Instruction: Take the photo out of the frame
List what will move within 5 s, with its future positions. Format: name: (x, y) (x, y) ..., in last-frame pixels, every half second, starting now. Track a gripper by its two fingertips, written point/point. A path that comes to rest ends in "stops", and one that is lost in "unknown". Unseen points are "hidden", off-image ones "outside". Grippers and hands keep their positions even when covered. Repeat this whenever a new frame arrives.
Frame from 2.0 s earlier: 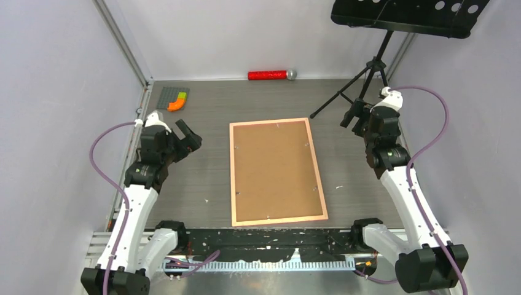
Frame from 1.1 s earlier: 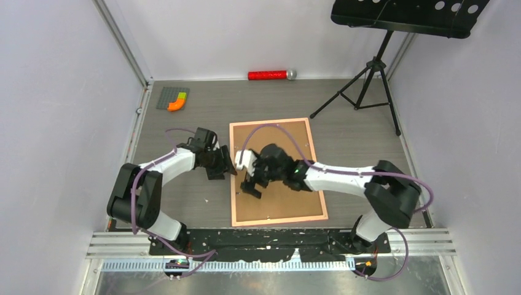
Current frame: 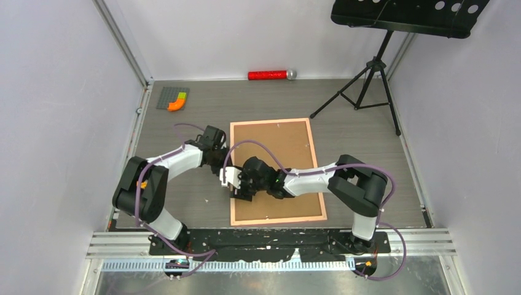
wooden picture frame: (274, 170) (272, 169) (268, 170) (258, 170) (258, 163) (264, 164) (266, 164) (267, 163) (276, 163) (293, 166) (291, 167)
robot's left gripper: (233, 175)/(235, 174) (232, 170)/(235, 169) (229, 180)/(232, 179) (218, 183)/(220, 181) (222, 183)/(223, 181) (220, 192)/(238, 178) (201, 156)/(217, 145) (206, 161)/(212, 156) (215, 159)/(221, 154) (239, 169)/(245, 165) (239, 171)/(244, 168)
robot's right gripper: (236, 194)/(237, 178) (241, 175)/(244, 171) (251, 159)/(270, 148) (258, 154)/(278, 143) (264, 147)/(283, 139) (263, 152)/(281, 141) (252, 155)/(267, 141) (246, 157)/(259, 143) (249, 166)/(261, 151) (255, 165)/(263, 144) (253, 169)/(252, 147)

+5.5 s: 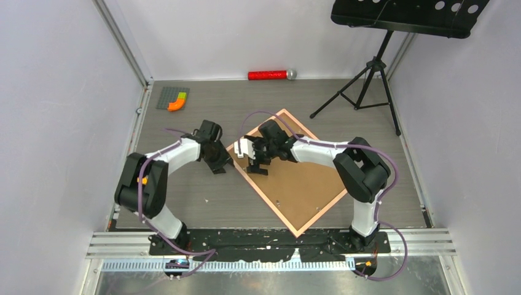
robot's left gripper: (226, 170)/(233, 165) (229, 166)/(236, 161) (227, 157)/(235, 151) (233, 158)/(236, 156) stops
robot's right gripper: (251, 173)/(249, 151) (247, 171)/(244, 150) (248, 171)/(246, 150) (252, 169)/(250, 148) (246, 167)/(244, 146) (245, 151)/(253, 134) (251, 149)/(265, 134) (249, 173)/(248, 155) (247, 172)/(243, 158) (243, 172)/(243, 168) (245, 167)/(245, 166)

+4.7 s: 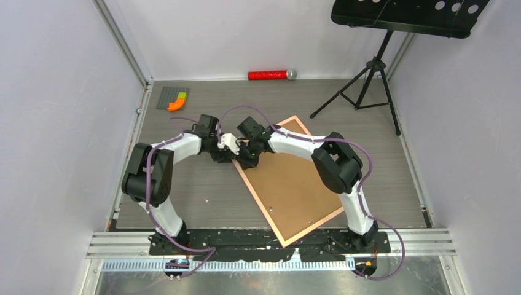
wooden picture frame: (291, 177) (291, 177) (286, 178) (281, 178) (276, 177) (275, 177) (274, 176) (274, 174) (282, 176) (288, 179) (290, 179)
robot's left gripper: (234, 160)/(236, 159) (233, 160)/(236, 159) (232, 161)/(235, 159) (217, 172)/(219, 170) (203, 186)/(221, 172) (203, 133)/(225, 128) (214, 146)/(234, 141) (219, 158)/(229, 155) (227, 184)/(231, 183) (230, 192)/(233, 191) (232, 193)/(234, 193)
robot's right gripper: (243, 168)/(243, 168) (245, 166)/(246, 165) (258, 145)/(264, 142) (263, 137)/(283, 130) (273, 140)/(294, 134) (316, 168)/(338, 175) (322, 186)/(343, 196) (318, 169)/(339, 178) (319, 141)/(340, 148) (287, 139)/(307, 131) (238, 175)/(247, 157)

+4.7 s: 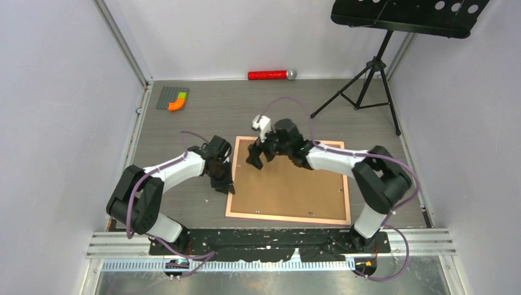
wooden picture frame: (289, 179) (291, 179) (291, 179) (291, 178) (291, 178) (291, 178) (291, 178) (291, 178) (285, 175) (280, 170) (277, 170)
robot's left gripper: (231, 192)/(233, 191) (234, 195)/(236, 194) (234, 195)/(236, 194) (234, 194)/(236, 194) (234, 195)/(236, 194) (234, 195)/(237, 194) (218, 179)/(240, 175) (223, 161)/(240, 157) (230, 164)/(233, 164) (223, 182)/(226, 181) (229, 197)/(231, 196)
robot's right gripper: (247, 161)/(259, 145) (238, 174)/(245, 159) (239, 171)/(244, 159) (240, 166)/(241, 164) (248, 152)/(252, 151) (267, 145)/(287, 142) (317, 149)/(340, 153) (334, 161)/(355, 171) (331, 151)/(336, 153) (310, 130)/(315, 130) (287, 120)/(292, 118)

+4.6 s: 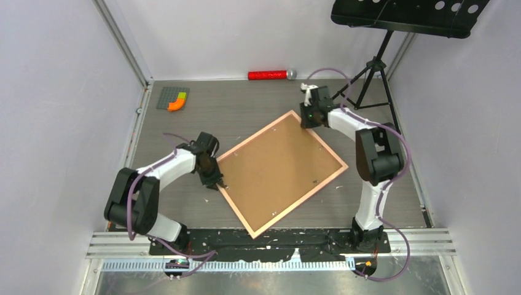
wooden picture frame: (277, 169) (277, 170) (278, 171) (279, 173) (286, 172) (288, 171) (289, 170) (290, 170) (287, 177) stops
robot's left gripper: (221, 187)/(223, 186) (229, 202)/(235, 198) (209, 181)/(230, 175) (218, 175)/(228, 172) (230, 180)/(234, 179) (231, 181)/(235, 180) (232, 181)/(235, 180) (235, 186)/(238, 185) (231, 209)/(243, 206) (227, 187)/(249, 183) (243, 179)/(249, 178)
robot's right gripper: (301, 126)/(306, 125) (282, 117)/(290, 113) (276, 117)/(293, 107) (243, 155)/(256, 141) (245, 171)/(257, 156) (242, 170)/(250, 160) (247, 163)/(250, 162) (266, 150)/(272, 148) (275, 123)/(295, 119) (259, 150)/(272, 135) (257, 152)/(267, 136)

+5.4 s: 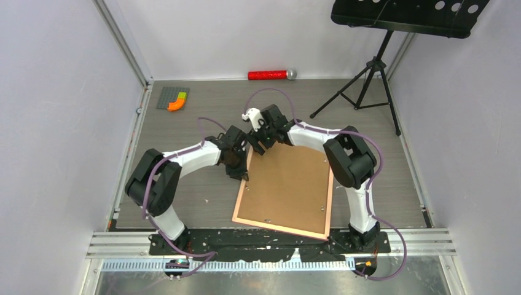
wooden picture frame: (287, 177) (287, 176) (287, 176) (287, 176) (286, 176) (282, 174) (279, 173) (275, 164) (282, 171) (281, 181) (277, 184)
robot's left gripper: (245, 179)/(248, 178) (245, 178)/(247, 178) (245, 178)/(248, 177) (244, 179)/(247, 178) (243, 181)/(245, 180) (242, 181)/(244, 181) (230, 192)/(242, 189) (206, 187)/(227, 179) (201, 171)/(222, 162) (215, 185)/(229, 180) (219, 183)/(219, 183)
robot's right gripper: (254, 151)/(263, 138) (256, 142)/(259, 140) (263, 135)/(265, 135) (282, 126)/(303, 128) (297, 142)/(318, 140) (326, 154)/(336, 157) (319, 150)/(321, 150) (288, 113)/(291, 112) (273, 132)/(273, 130) (269, 140)/(269, 137) (251, 149)/(252, 134)

